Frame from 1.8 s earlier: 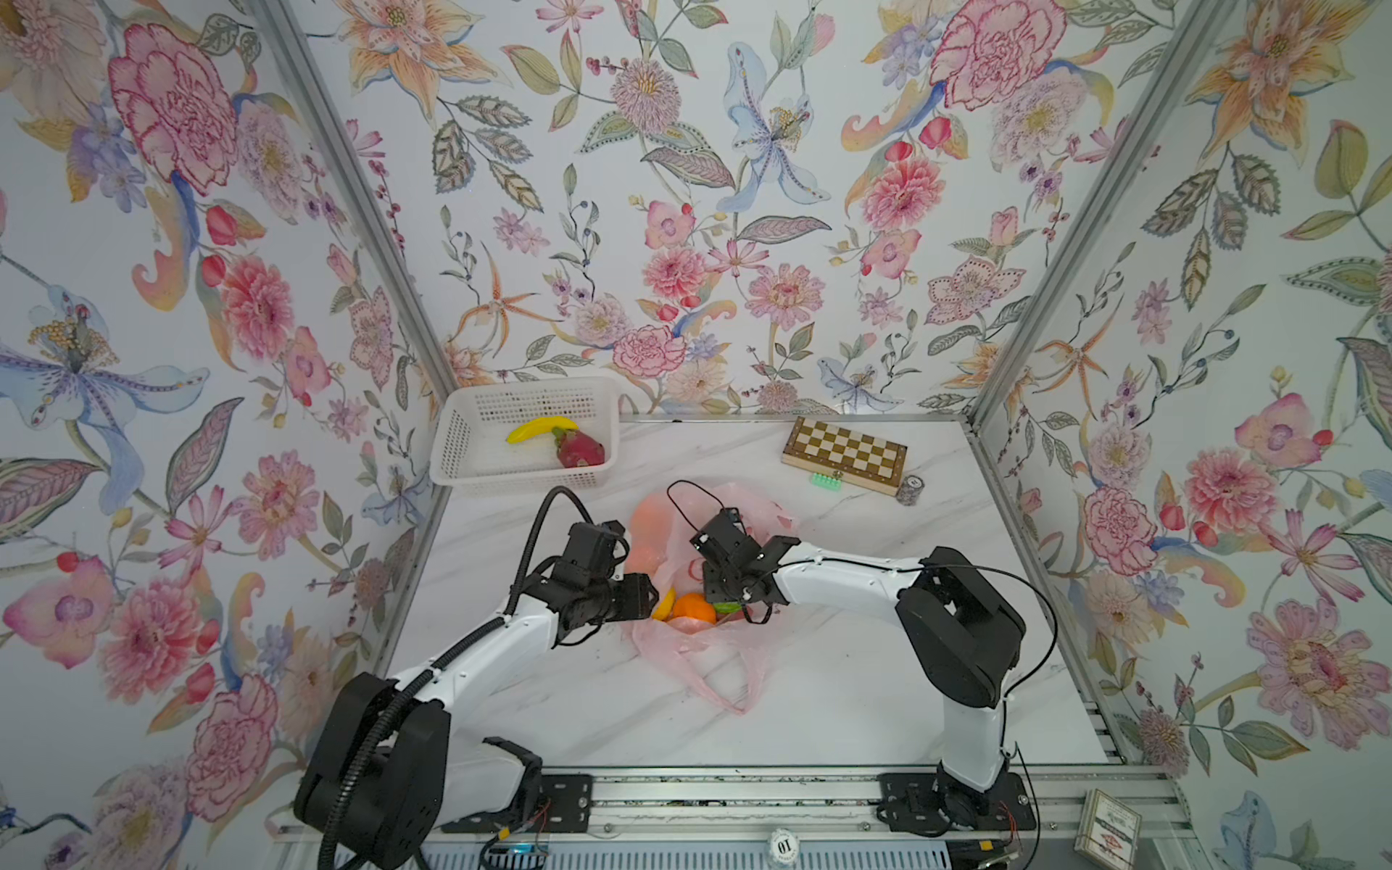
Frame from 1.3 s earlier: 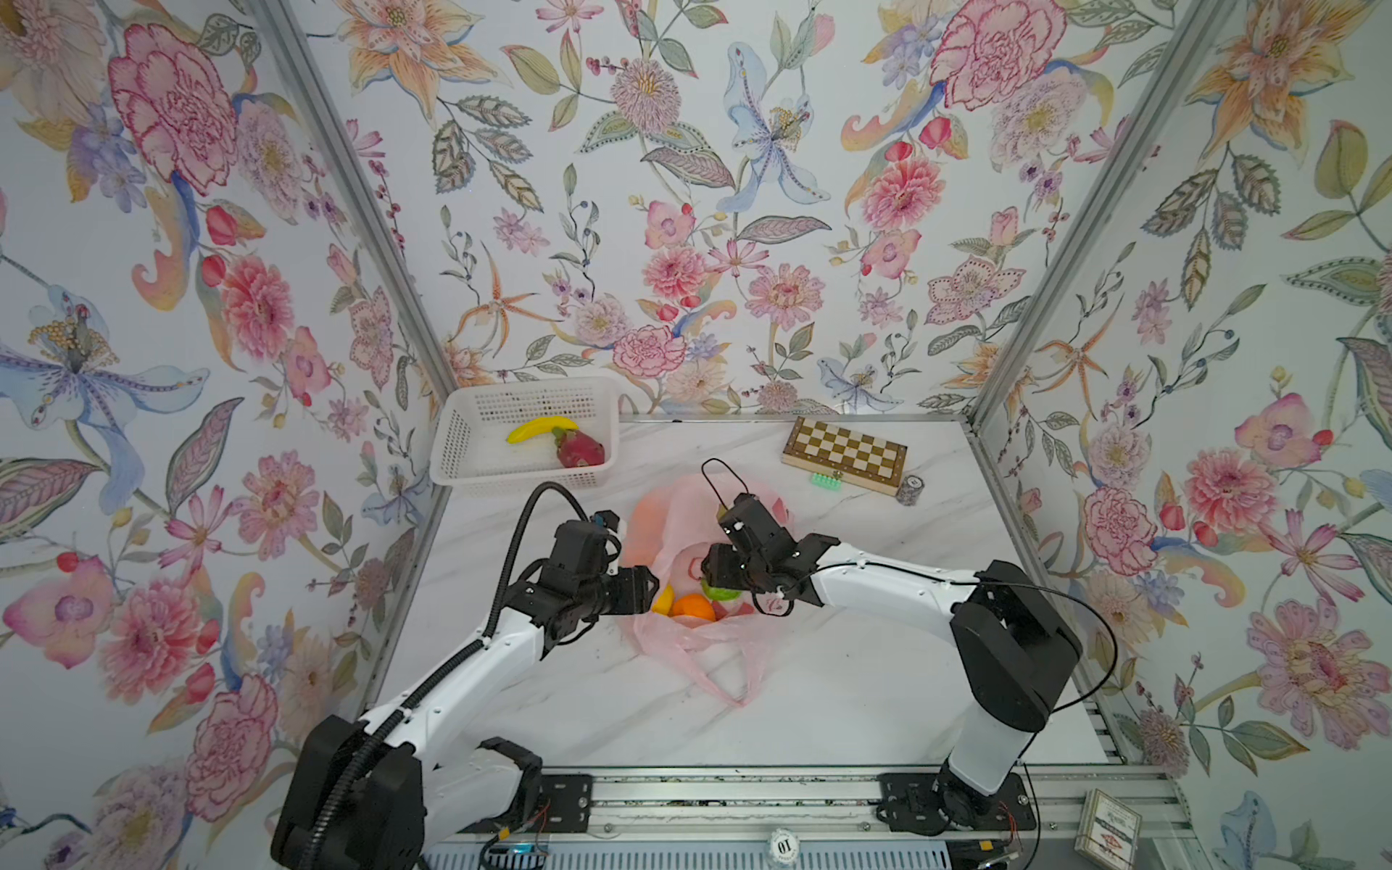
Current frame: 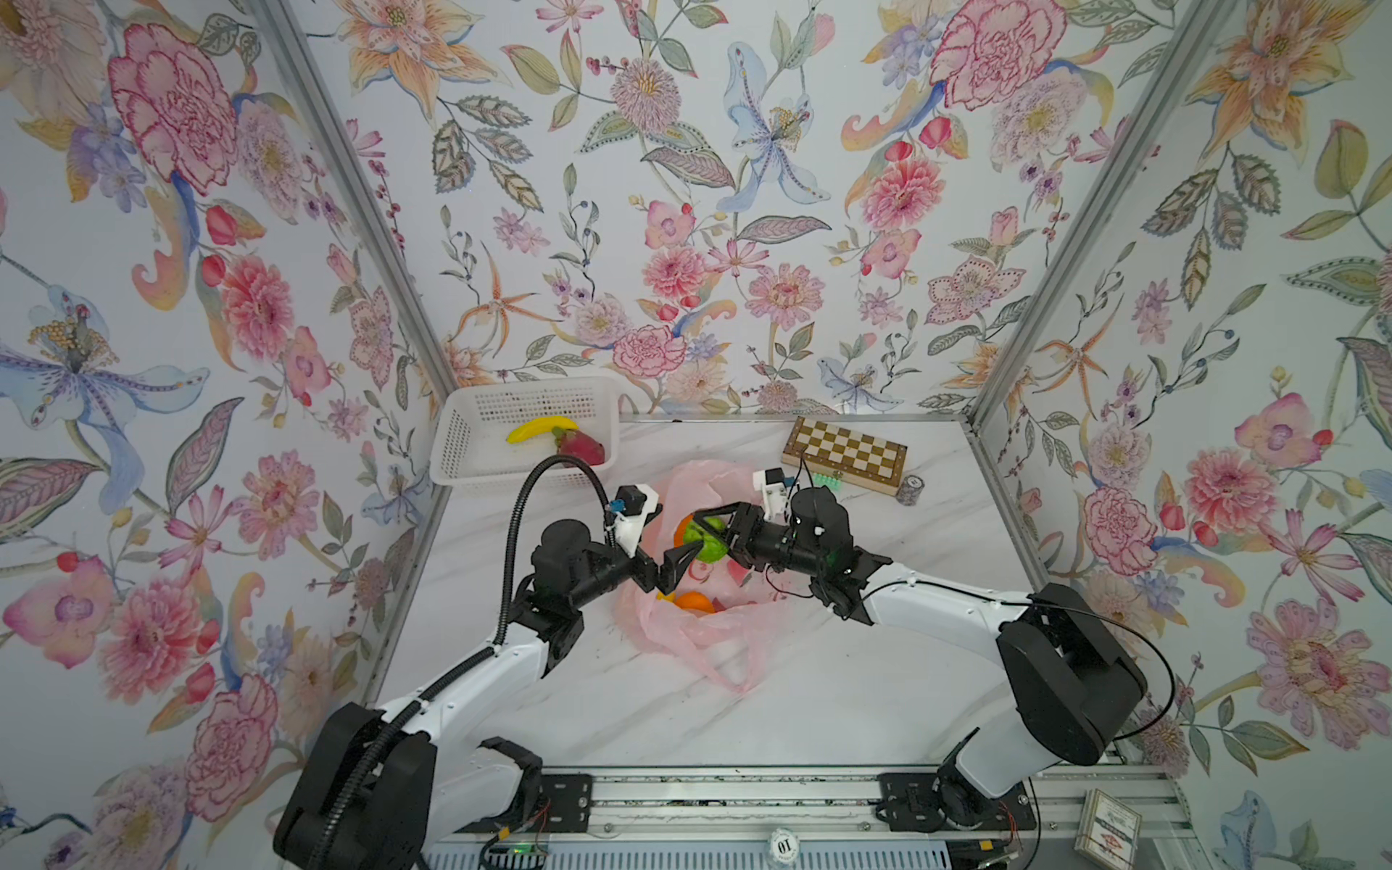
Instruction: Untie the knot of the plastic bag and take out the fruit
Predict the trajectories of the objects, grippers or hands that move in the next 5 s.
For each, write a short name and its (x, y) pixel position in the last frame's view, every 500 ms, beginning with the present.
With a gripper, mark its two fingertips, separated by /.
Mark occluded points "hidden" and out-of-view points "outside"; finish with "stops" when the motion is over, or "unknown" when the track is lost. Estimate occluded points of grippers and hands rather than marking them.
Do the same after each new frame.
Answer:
green apple: (707, 537) (703, 539) (701, 535) (686, 493) (647, 411) (570, 383) hidden (526, 459) (526, 463) hidden (526, 463)
robot's left gripper: (664, 509)/(702, 544) (691, 524)/(720, 562) (698, 526)/(720, 555) (686, 506)/(712, 534) (631, 407)/(666, 418) (538, 394)/(572, 387) (504, 440)/(535, 430) (508, 467)/(548, 455) (499, 442)/(542, 425) (565, 449)/(612, 437) (600, 548)/(649, 546)
robot's right gripper: (695, 518)/(705, 532) (692, 521)/(703, 535) (693, 518)/(706, 536) (730, 505)/(749, 527) (746, 505)/(773, 522) (733, 526)/(766, 536) (732, 527)/(767, 538) (731, 532)/(767, 541) (722, 535)/(761, 541) (702, 554)/(730, 555) (687, 642)/(703, 640)

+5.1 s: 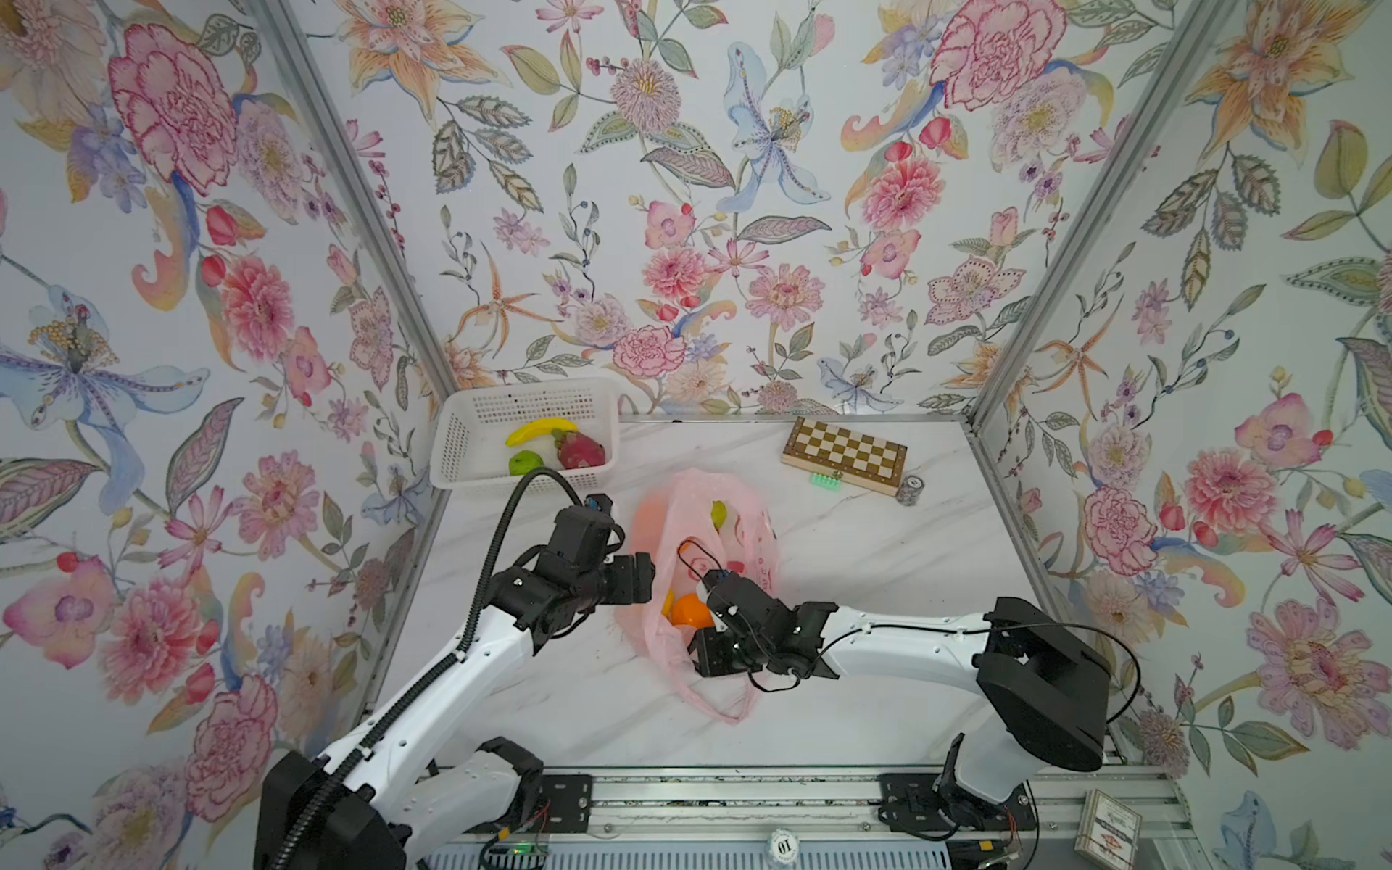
orange: (689, 611) (687, 613) (688, 612) (693, 608) (698, 591) (715, 549) (739, 524) (753, 523) (757, 527) (749, 526) (706, 476)
robot's left gripper: (604, 570)/(654, 570) (628, 627)/(669, 628) (627, 646)/(666, 647) (627, 646)/(665, 647) (627, 640)/(667, 642) (657, 573)/(696, 596) (691, 501)/(730, 550) (728, 490)/(753, 546) (758, 503)/(774, 572) (761, 509)/(772, 550) (709, 450)/(733, 480)
robot's right gripper: (684, 657)/(700, 655) (687, 634)/(707, 632) (673, 601)/(716, 601) (684, 615)/(708, 614) (687, 593)/(711, 593) (706, 530)/(725, 536) (730, 519)/(744, 526) (744, 515)/(759, 522) (739, 528)/(753, 534) (735, 529)/(754, 537) (759, 519)/(790, 533)

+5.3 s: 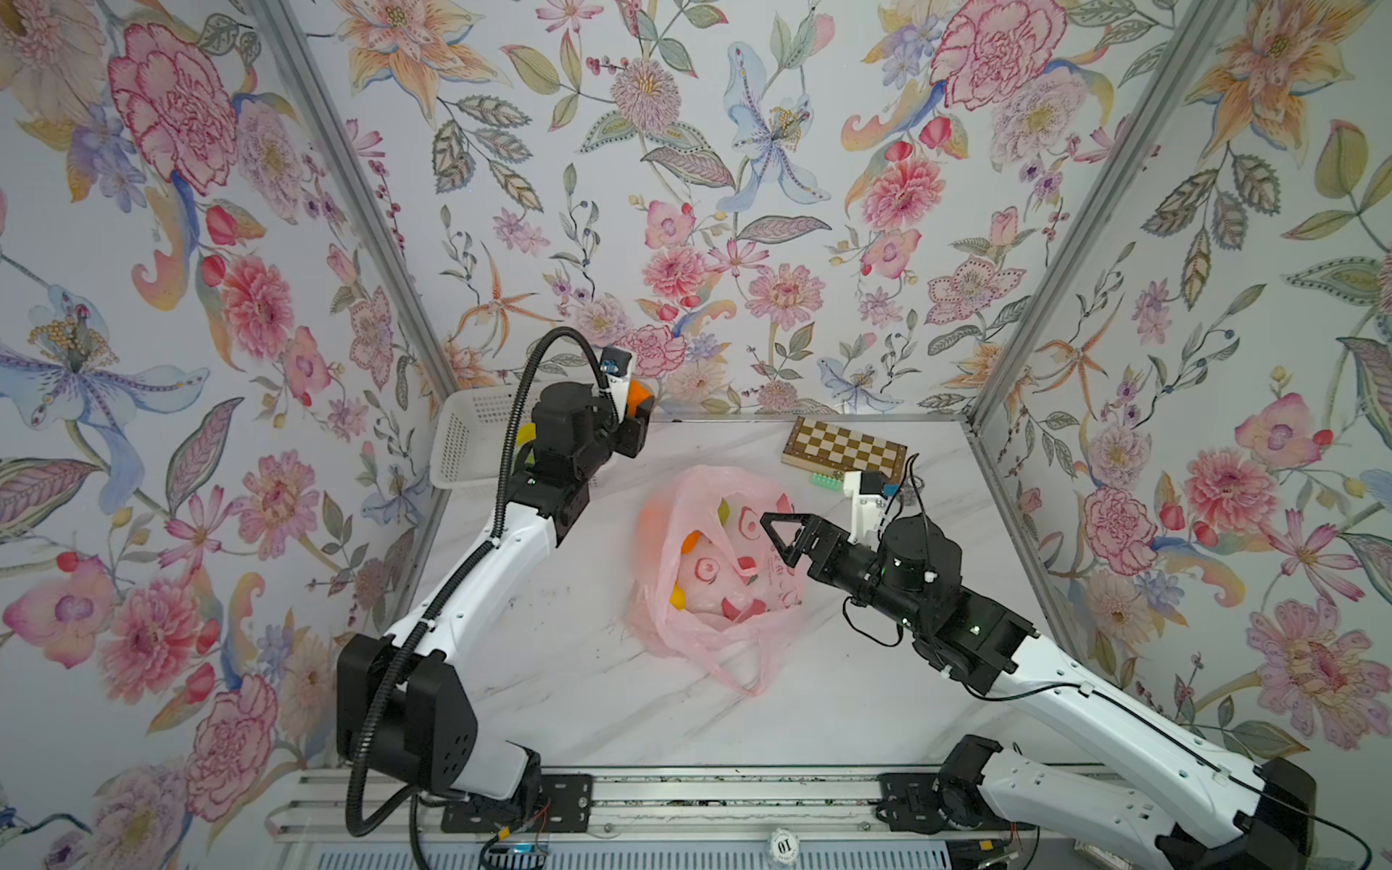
orange: (633, 400) hidden (496, 448) (494, 462) (492, 469) stops
orange: (687, 542) (687, 542) (687, 542) (687, 542) (687, 542) (682, 539) (672, 534) (663, 529) stops
robot's left gripper: (616, 386)/(650, 399) (525, 385)/(558, 384) (476, 436)/(506, 431) (472, 452)/(501, 446) (475, 461)/(511, 452) (490, 442)/(526, 429) (594, 463)/(632, 459) (638, 577)/(677, 581) (632, 619)/(646, 619) (621, 622)/(622, 622) (614, 624)/(616, 624)
robot's right gripper: (764, 518)/(796, 533) (758, 522)/(792, 536) (752, 530)/(790, 542) (751, 525)/(790, 537) (758, 522)/(796, 534) (742, 540)/(776, 545) (708, 581)/(727, 580) (683, 653)/(698, 651) (684, 630)/(704, 628) (652, 603)/(693, 602) (630, 596)/(673, 594)

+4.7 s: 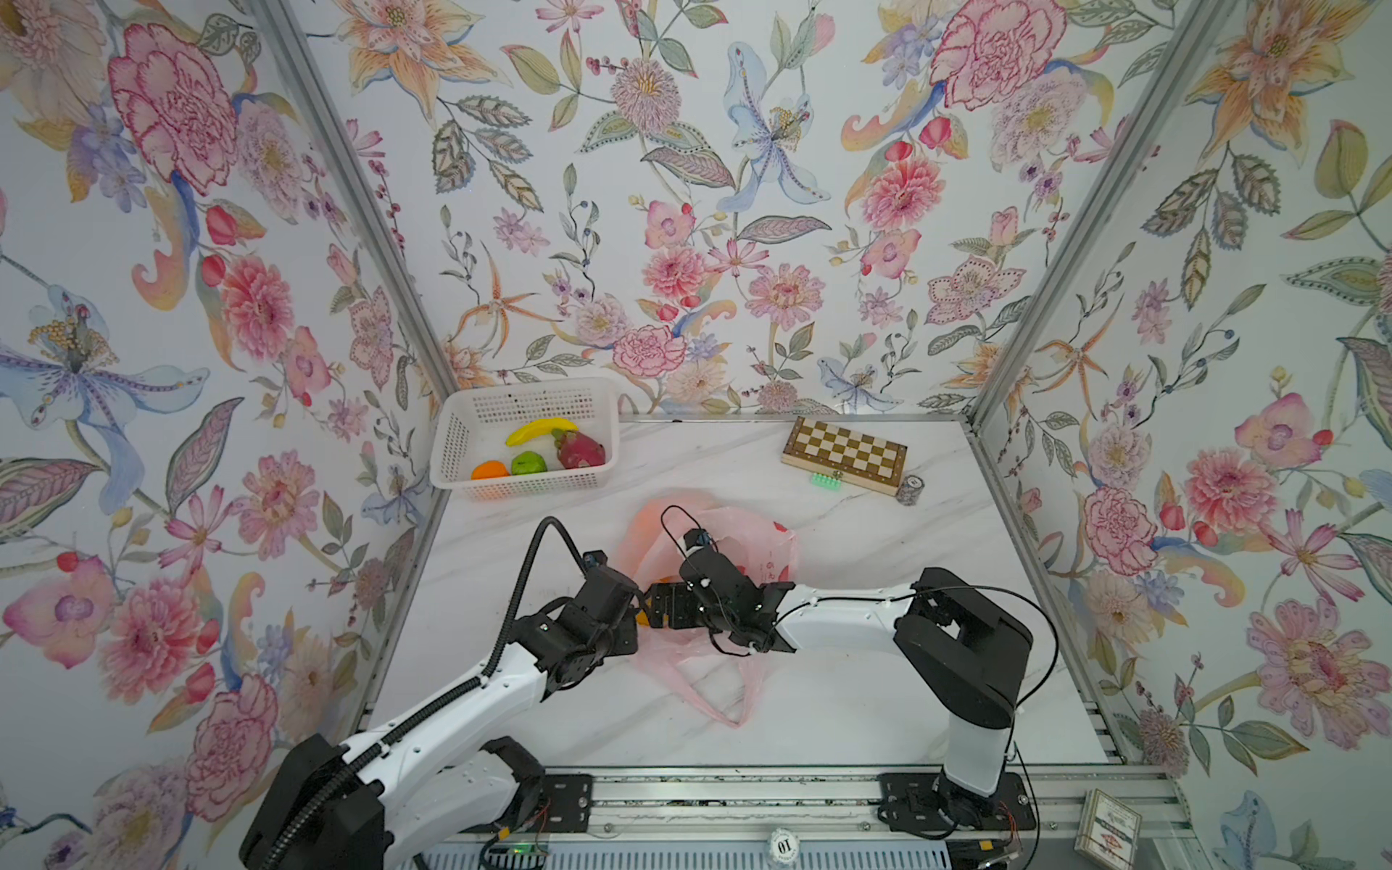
round yellow fruit: (653, 611) (653, 602) (665, 596) (692, 564) (742, 509) (765, 500) (765, 490) (762, 477) (695, 431) (585, 389) (529, 389)
orange: (655, 526) (653, 529) (656, 535) (664, 545) (675, 550) hidden hidden (674, 552) stops
robot's left gripper: (617, 624)/(619, 624) (612, 623)/(614, 623) (611, 621)/(614, 620) (614, 606)/(624, 605) (637, 539)/(673, 544) (700, 490)/(741, 535) (751, 470)/(777, 523) (768, 479)/(782, 512) (687, 416)/(714, 435) (559, 380)/(590, 383) (479, 407)/(507, 401)
robot's right gripper: (641, 601)/(687, 598) (632, 598)/(668, 597) (646, 591)/(679, 590) (665, 564)/(696, 565) (721, 498)/(746, 506) (744, 491)/(766, 503) (748, 491)/(767, 502) (751, 484)/(778, 500) (784, 488)/(811, 503) stops

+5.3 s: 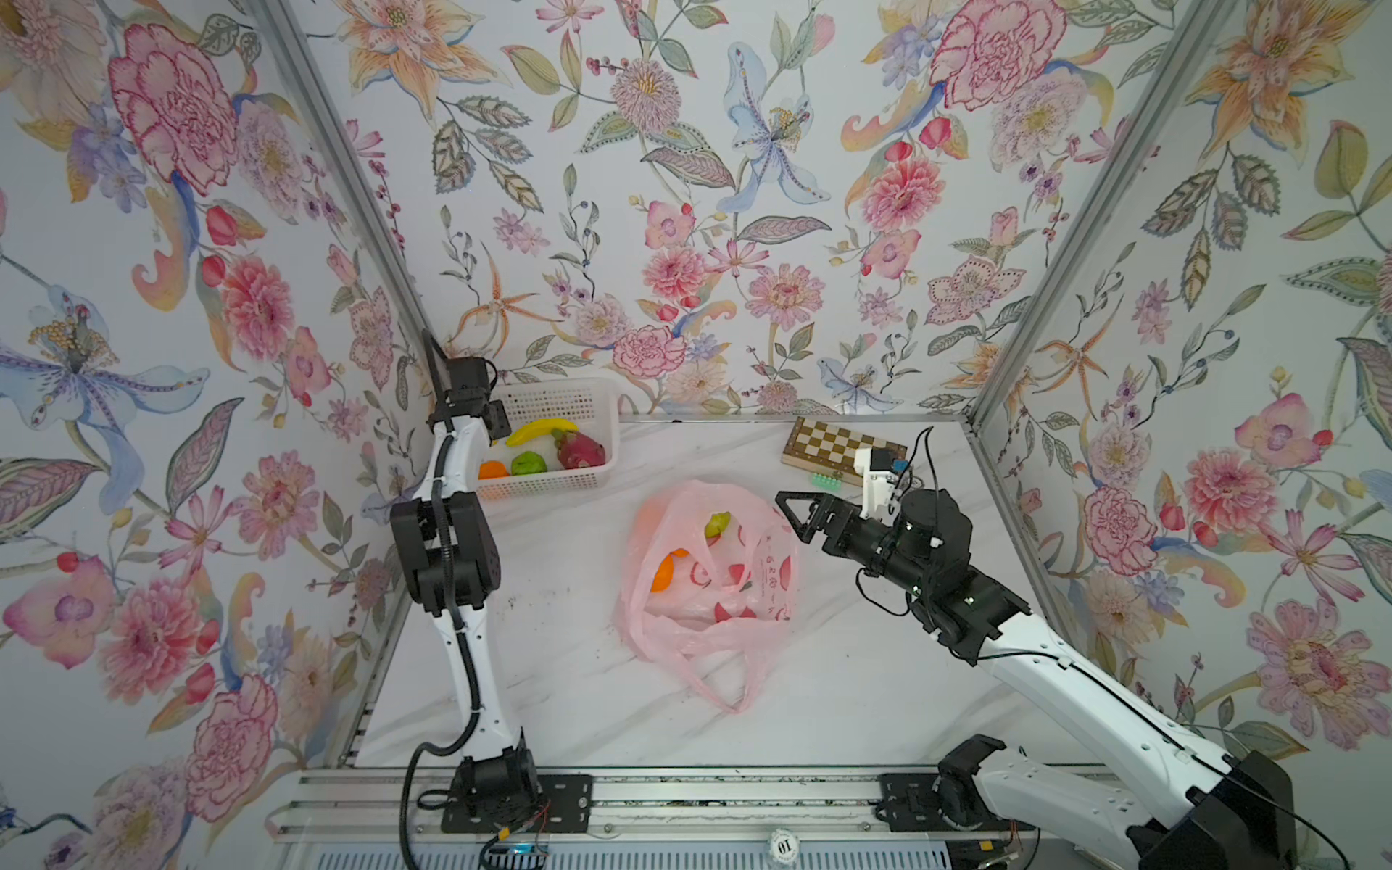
robot's left gripper: (463, 429)/(490, 422) (467, 444)/(496, 436) (465, 443)/(508, 430) (524, 405)/(566, 391) (617, 479)/(660, 477) (619, 578)/(656, 578) (618, 597)/(635, 595) (608, 583)/(621, 581) stops
robot's right gripper: (779, 496)/(810, 506) (784, 493)/(815, 504) (785, 493)/(816, 503) (766, 511)/(797, 519) (720, 555)/(744, 558) (664, 630)/(683, 624) (655, 620)/(678, 612) (635, 572)/(680, 569) (630, 555)/(672, 549) (644, 560)/(668, 556) (661, 577)/(682, 573)

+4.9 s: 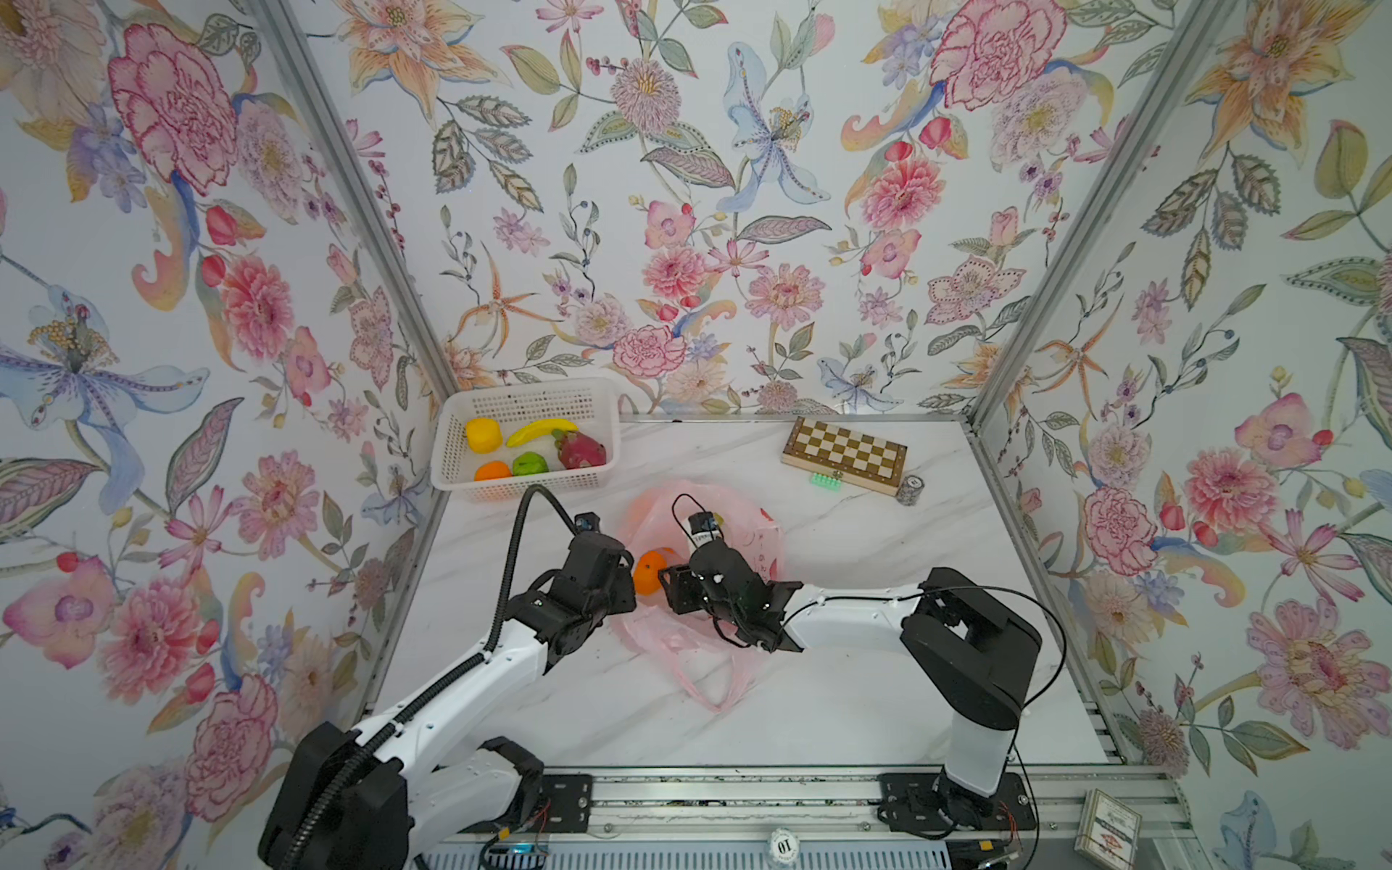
orange: (650, 572) (650, 572) (653, 583) (644, 574) (642, 568) (640, 564) (644, 565) (656, 576) (679, 571) (715, 535) (745, 516)
orange: (663, 544) (663, 544) (655, 531) (659, 535) (674, 529) (677, 526) (679, 524) (684, 525) (691, 525) stops
robot's left gripper: (608, 579)/(626, 577) (610, 576)/(633, 574) (603, 605)/(619, 601) (603, 584)/(613, 582) (609, 563)/(616, 561) (607, 562)/(616, 560) (601, 573)/(615, 570) (601, 570)/(615, 567) (602, 571)/(620, 568) (624, 540)/(661, 546) (675, 505)/(714, 557)
robot's right gripper: (658, 574)/(680, 570) (672, 569)/(692, 567) (640, 577)/(670, 574) (636, 590)/(680, 577) (627, 597)/(660, 582) (614, 555)/(660, 547) (625, 558)/(657, 553) (636, 579)/(664, 570) (655, 574)/(681, 569) (703, 514)/(719, 519) (732, 508)/(745, 513)

